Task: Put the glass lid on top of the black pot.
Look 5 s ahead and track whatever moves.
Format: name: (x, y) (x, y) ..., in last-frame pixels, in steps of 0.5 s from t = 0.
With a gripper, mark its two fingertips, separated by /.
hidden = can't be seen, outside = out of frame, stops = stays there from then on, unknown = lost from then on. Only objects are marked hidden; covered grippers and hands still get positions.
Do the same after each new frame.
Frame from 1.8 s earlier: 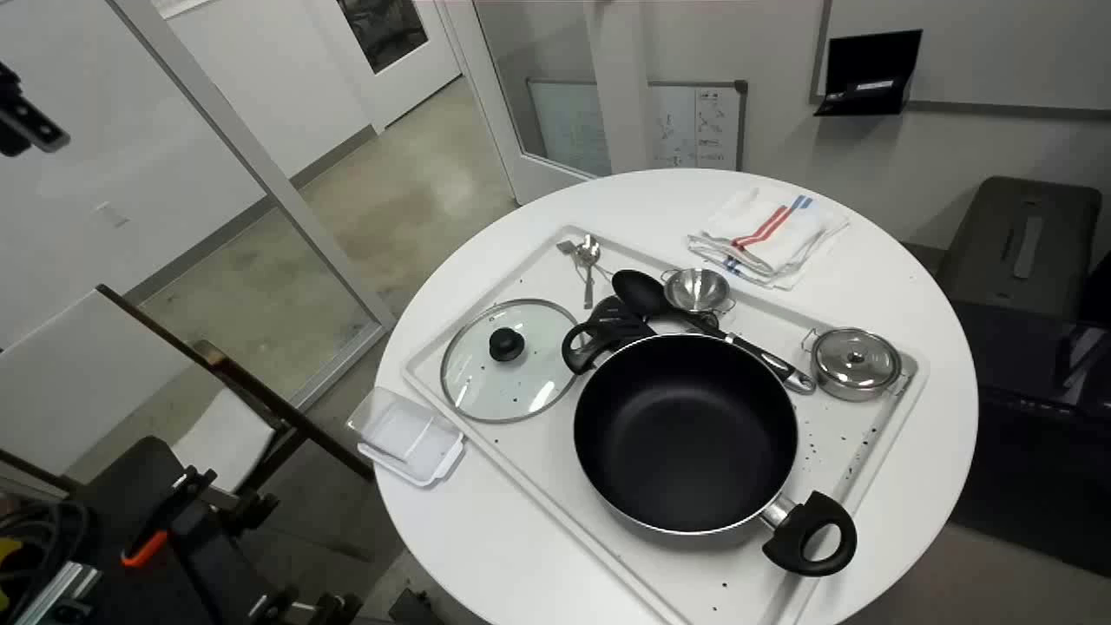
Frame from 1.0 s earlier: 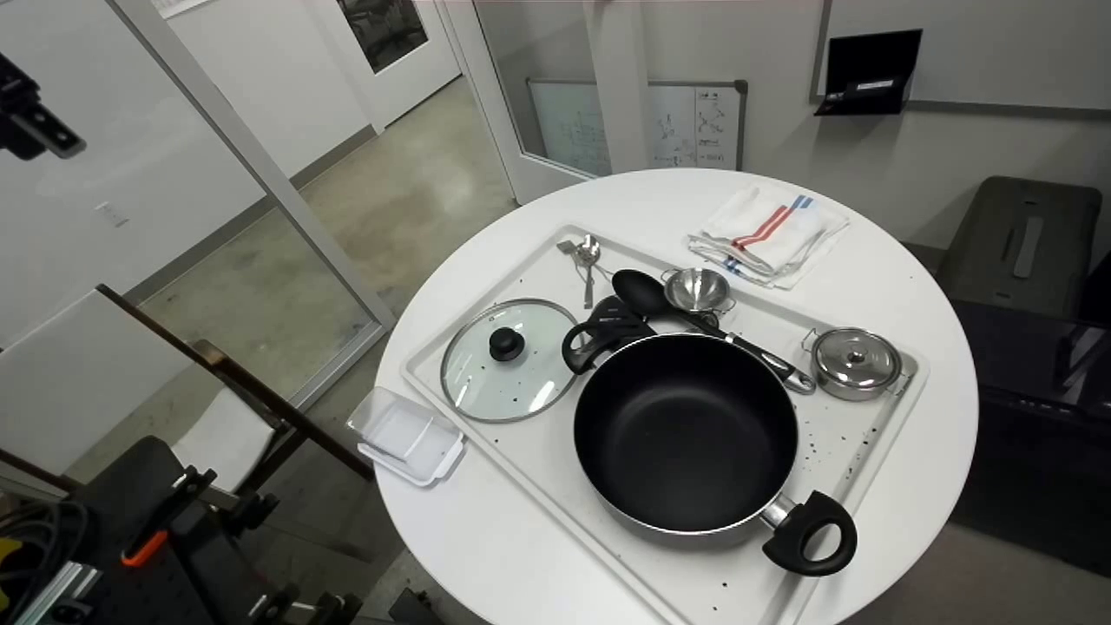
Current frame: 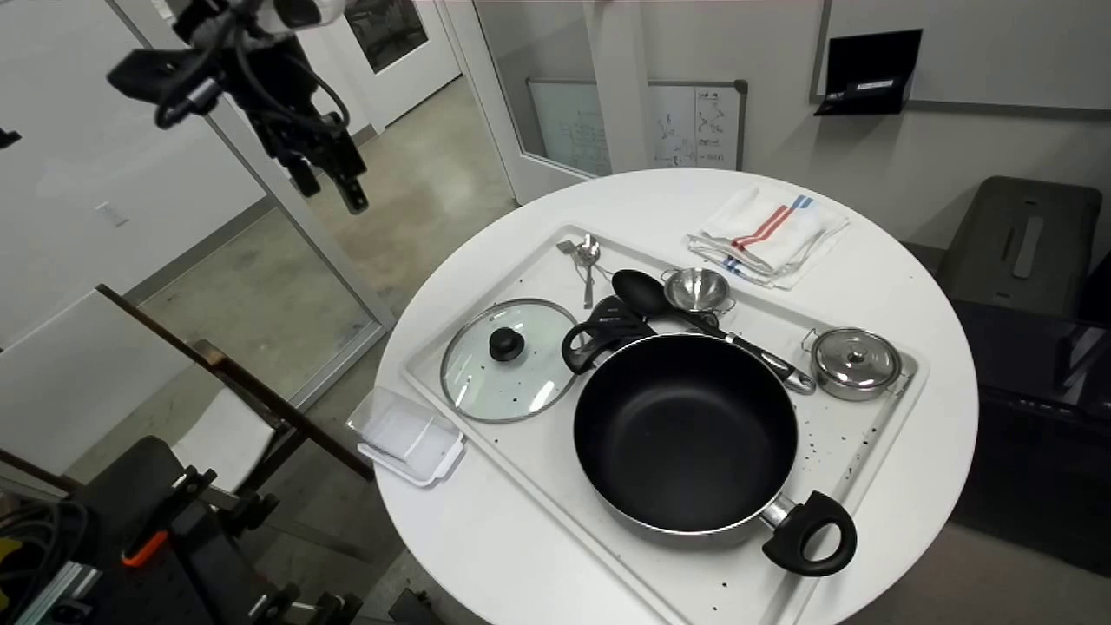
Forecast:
glass lid with black knob: (510, 359) (510, 359) (510, 359) (510, 359) (510, 359) (510, 359) (510, 359) (507, 350) (488, 322) (462, 286) (472, 274)
gripper: (355, 211)/(311, 195) (447, 244)/(407, 224) (492, 274)/(456, 252) (509, 314)/(476, 291) (515, 337)/(482, 314) (517, 352)/(485, 329) (516, 351)/(494, 335) (514, 347)/(497, 335) (492, 310)/(473, 300) (457, 273)/(436, 264) (470, 253)/(449, 241)

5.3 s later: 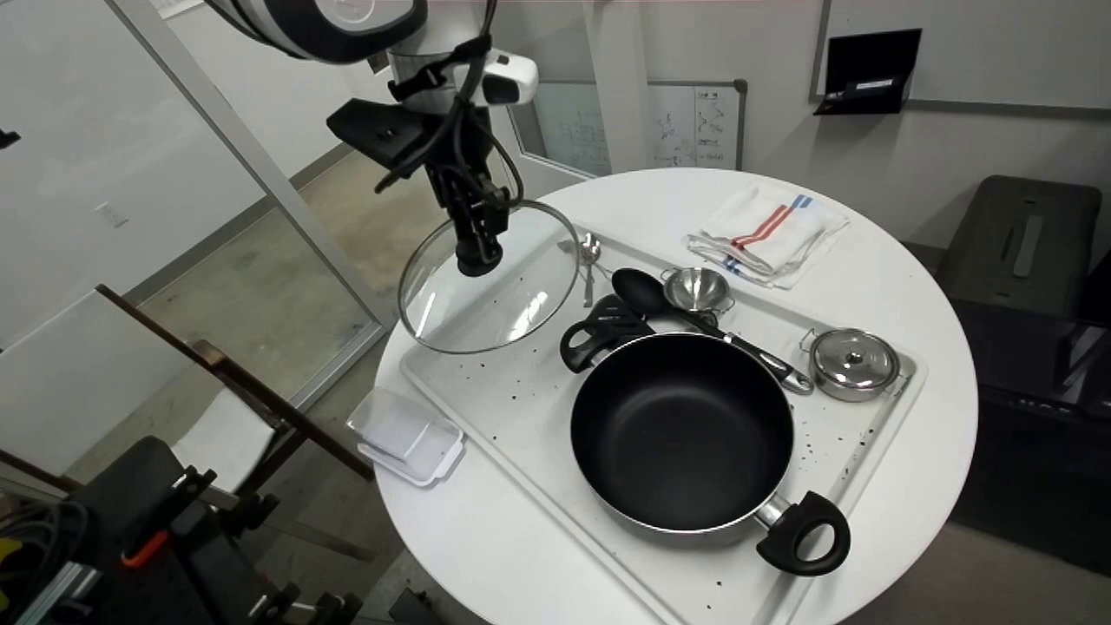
glass lid with black knob: (488, 276) (529, 296) (572, 321) (611, 353) (640, 382) (659, 401) (673, 413) (679, 421) stops
gripper: (489, 260)/(468, 245) (524, 279)/(507, 256) (568, 306)/(556, 277) (606, 338)/(601, 305) (631, 372)/(630, 334) (652, 395)/(656, 358) (665, 404)/(671, 367) (669, 413)/(675, 377) (676, 419)/(682, 383) stops

